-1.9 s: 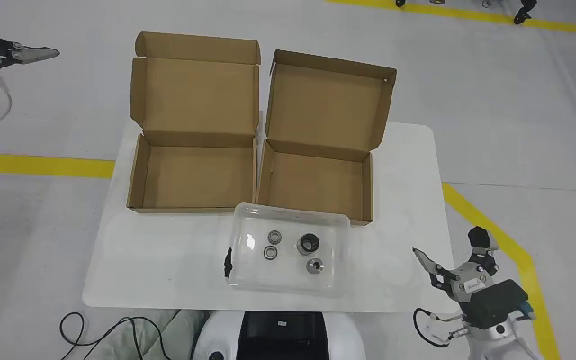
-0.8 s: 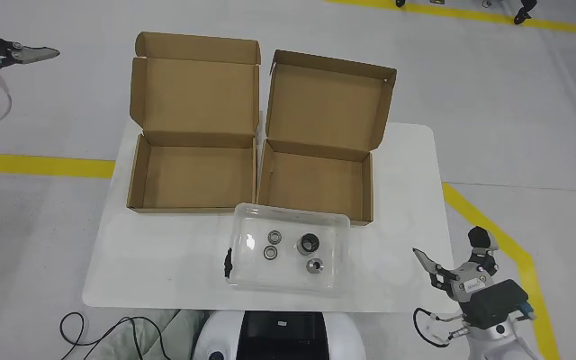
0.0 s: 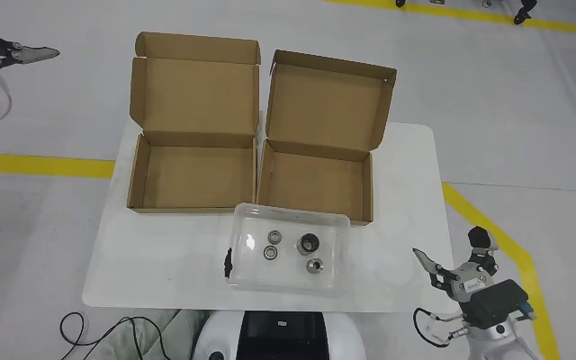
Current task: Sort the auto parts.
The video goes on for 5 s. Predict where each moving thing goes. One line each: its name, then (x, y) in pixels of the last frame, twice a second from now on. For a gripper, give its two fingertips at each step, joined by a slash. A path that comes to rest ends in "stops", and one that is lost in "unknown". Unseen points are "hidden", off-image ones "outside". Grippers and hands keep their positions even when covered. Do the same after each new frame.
robot's right gripper: (413, 252)/(481, 226) (413, 252)/(481, 226) (413, 252)/(481, 226) (383, 248)/(445, 211) (334, 261)/(379, 210) (315, 262)/(353, 210) (315, 262)/(353, 210) (300, 274)/(322, 215) (289, 276)/(307, 220) (295, 273)/(311, 230) (298, 267)/(316, 225)

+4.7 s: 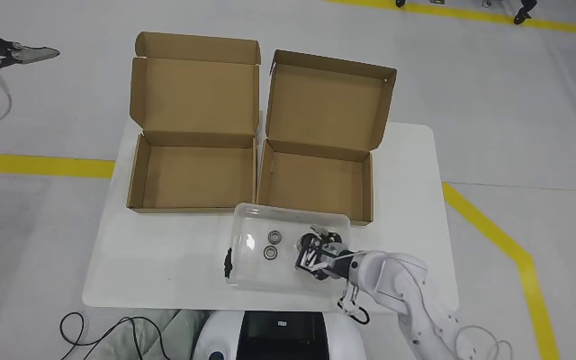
large dark metal sleeve: (308, 244) (308, 244) (308, 244) (301, 237) (280, 217) (293, 180) (301, 150) (299, 131) (291, 143) (287, 168) (289, 177)
robot's right gripper: (297, 272)/(315, 227) (297, 266)/(316, 224) (300, 253)/(305, 239) (295, 244)/(301, 230) (278, 227)/(284, 209) (284, 192)/(292, 169) (306, 167)/(317, 138) (300, 155)/(312, 121) (290, 163)/(301, 133) (279, 182)/(288, 161) (284, 185)/(291, 170)

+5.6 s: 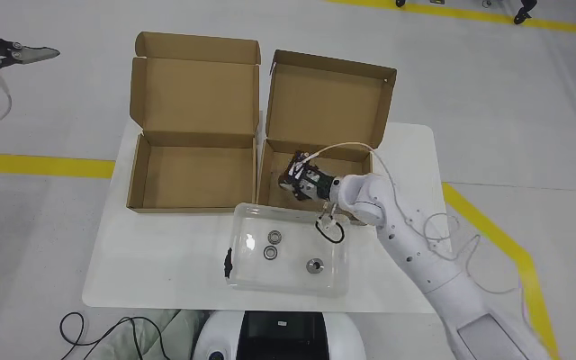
small silver metal cylinder: (315, 265) (315, 265) (315, 265) (315, 265) (315, 265) hidden hidden hidden hidden hidden (301, 239)
robot's right gripper: (281, 184)/(288, 171) (280, 182)/(288, 170) (278, 189)/(295, 162) (266, 197)/(286, 153) (272, 226)/(288, 180) (282, 256)/(295, 214) (296, 271)/(309, 234) (300, 281)/(313, 245) (305, 286)/(318, 249) (310, 274)/(316, 258) (304, 258)/(306, 251)

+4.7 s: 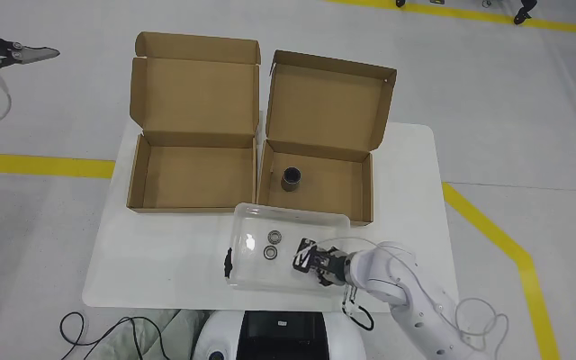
small silver metal cylinder: hidden (301, 239) (285, 208) (274, 184) (268, 165) (263, 149) (278, 148) (292, 159) (300, 172) (312, 190) (314, 187)
robot's right gripper: (311, 268)/(313, 262) (298, 246)/(300, 239) (280, 221)/(283, 213) (272, 191)/(275, 182) (266, 176)/(269, 164) (262, 165)/(266, 151) (276, 164)/(281, 150) (289, 170)/(293, 159) (299, 179)/(303, 172) (309, 194)/(312, 189) (310, 188)/(314, 184)

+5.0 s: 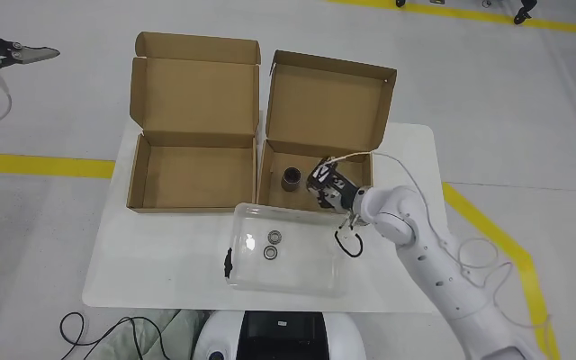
robot's right gripper: (310, 188)/(314, 184) (307, 188)/(311, 183) (306, 190)/(315, 180) (302, 188)/(317, 171) (295, 193)/(312, 169) (267, 248)/(277, 211) (268, 260)/(273, 231) (273, 258)/(279, 231) (276, 253)/(281, 229) (278, 247)/(283, 226) (275, 245)/(279, 224)

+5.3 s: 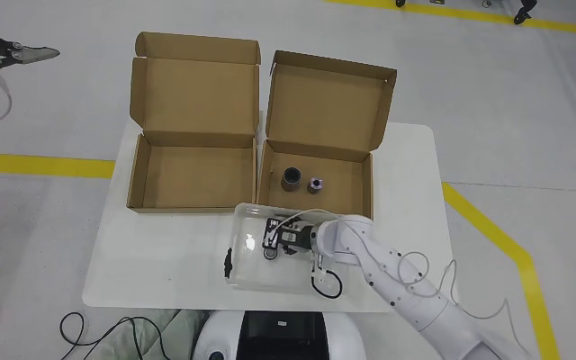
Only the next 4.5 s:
small roller bearing: hidden hidden hidden hidden (257, 223) (266, 199) (259, 170) (255, 147) (259, 139) (251, 150)
robot's right gripper: (272, 244)/(276, 223) (268, 247)/(273, 223) (269, 234)/(270, 230) (261, 234)/(262, 230) (254, 229)/(255, 224) (265, 206)/(267, 200) (260, 178)/(262, 171) (253, 159)/(255, 150) (261, 151)/(263, 141) (250, 160)/(253, 152)

